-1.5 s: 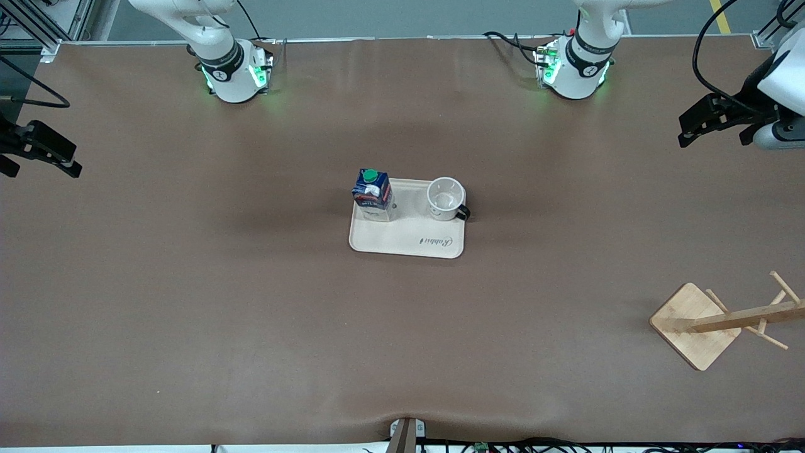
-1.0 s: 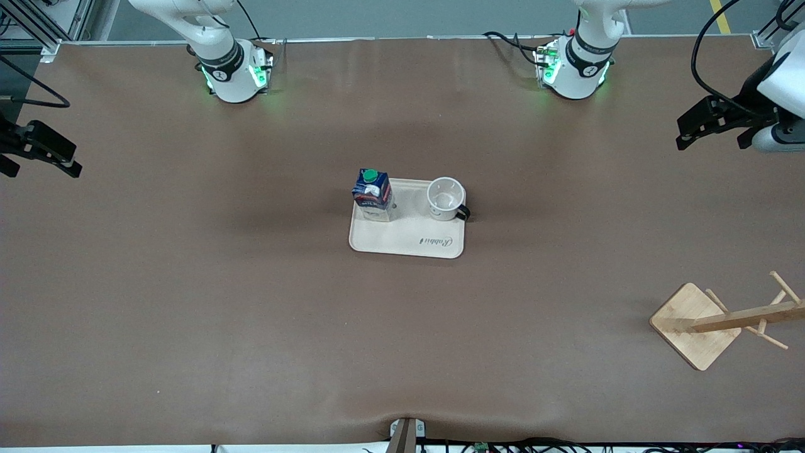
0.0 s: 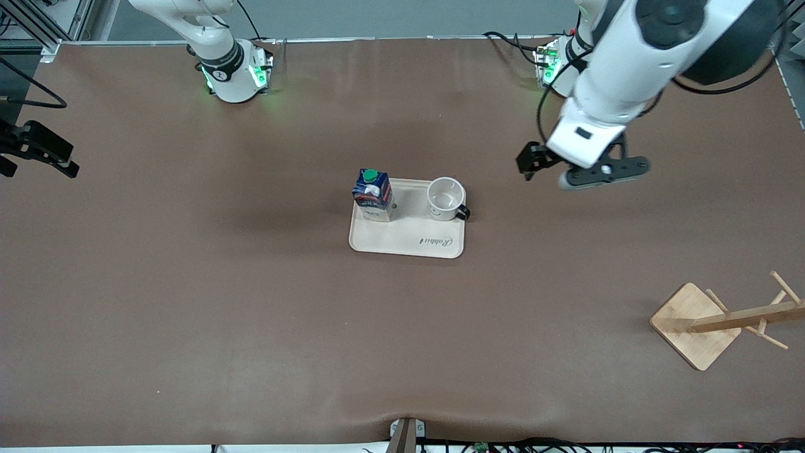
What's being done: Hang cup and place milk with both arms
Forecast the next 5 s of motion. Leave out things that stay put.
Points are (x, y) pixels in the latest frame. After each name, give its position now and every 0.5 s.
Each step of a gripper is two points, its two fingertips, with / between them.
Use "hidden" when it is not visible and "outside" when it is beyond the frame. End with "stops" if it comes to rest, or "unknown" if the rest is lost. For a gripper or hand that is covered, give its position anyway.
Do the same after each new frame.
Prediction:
white smiley cup with black handle: (447, 199) (447, 199) (447, 199) (447, 199) (447, 199) (451, 209) (460, 220) (522, 247) (594, 266) (659, 267) (703, 252)
robot's left gripper: (528, 176)/(573, 168) (480, 183)/(517, 173) (454, 181)/(485, 165) (443, 185)/(470, 168) (443, 192)/(464, 177) (452, 191)/(454, 190) (471, 208)/(473, 207) (537, 238)/(540, 237) (614, 261)/(618, 261) (689, 269)/(693, 270) (735, 256)/(739, 258)
robot's right gripper: (16, 171)/(74, 173) (18, 170)/(76, 171) (22, 165)/(79, 166) (25, 166)/(81, 167) (28, 167)/(84, 168) (87, 191)/(139, 187) (122, 201)/(171, 196) (188, 189)/(232, 185) (275, 185)/(315, 188) (320, 175)/(358, 182) (341, 176)/(377, 185)

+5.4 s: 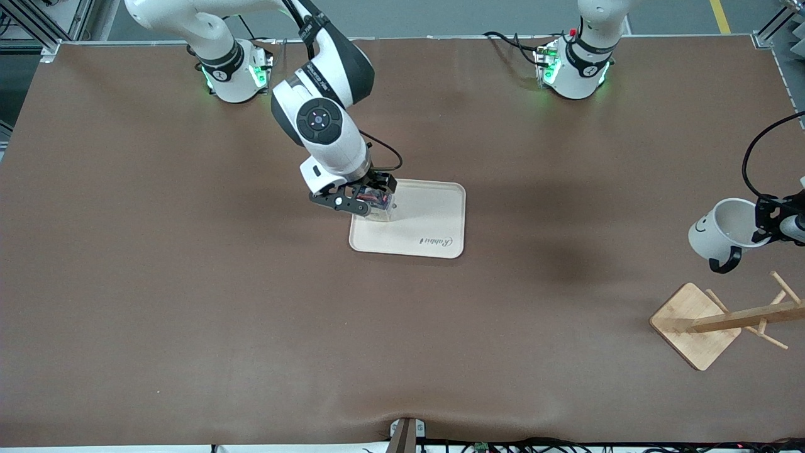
white smiley cup with black handle: (727, 232) (741, 237) (752, 243) (760, 250) (766, 258) (762, 269) (758, 281) stops
blue and white milk carton: (372, 195) (371, 195) (332, 199) (245, 208) (174, 215) (170, 215) (166, 215) (167, 212) (170, 207) stops
robot's left gripper: (757, 239)/(761, 240) (772, 238)/(776, 240) (784, 256)/(788, 257) (797, 259)/(801, 261) (799, 264)/(803, 265) (798, 272)/(804, 275) (775, 268)/outside (762, 265)/outside (734, 235)/(790, 240) (719, 218)/(781, 223) (696, 192)/(755, 197)
robot's right gripper: (350, 183)/(385, 191) (358, 185)/(377, 193) (344, 165)/(362, 174) (256, 185)/(274, 195) (119, 215)/(138, 221) (117, 219)/(134, 224) (128, 214)/(144, 219) (120, 209)/(150, 218) (118, 211)/(149, 219) (93, 224)/(127, 232) (73, 239)/(111, 242)

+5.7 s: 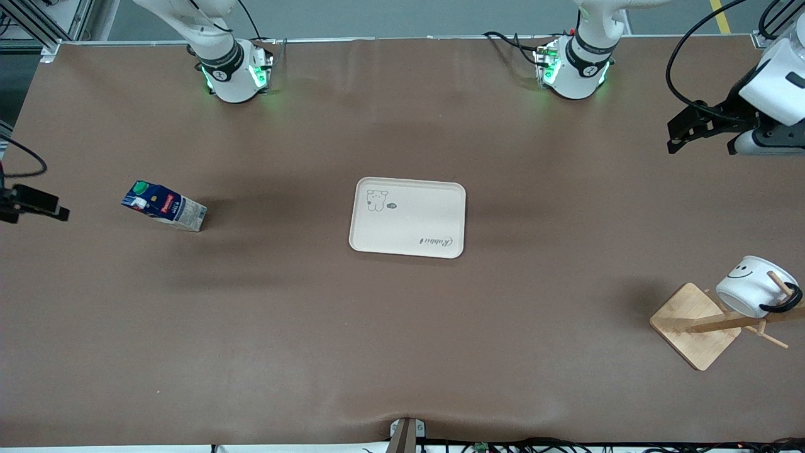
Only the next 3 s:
robot's right gripper: (20, 219)/(66, 217) (20, 194)/(73, 200) (28, 184)/(73, 192) (27, 169)/(73, 176) (3, 165)/(52, 172) stops

